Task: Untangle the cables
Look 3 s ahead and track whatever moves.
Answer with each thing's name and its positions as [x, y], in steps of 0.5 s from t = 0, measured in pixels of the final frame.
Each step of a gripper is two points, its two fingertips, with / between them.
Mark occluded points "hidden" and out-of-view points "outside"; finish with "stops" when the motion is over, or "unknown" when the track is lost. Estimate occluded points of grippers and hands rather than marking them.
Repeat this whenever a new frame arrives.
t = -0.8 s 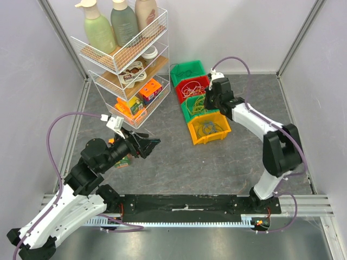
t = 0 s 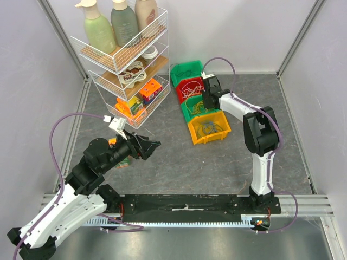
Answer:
robot's left gripper: [149, 137]/[160, 141] [151, 138]/[161, 142] [151, 138]/[162, 142] [151, 138]/[161, 142] [151, 138]/[162, 142] [151, 139]/[162, 143] [157, 140]/[168, 143]
robot's right gripper: [209, 106]/[209, 106] [208, 108]/[212, 106] [200, 98]/[210, 95] [188, 108]/[192, 107] [196, 112]/[196, 112] [194, 106]/[198, 107] [210, 112]/[223, 110]

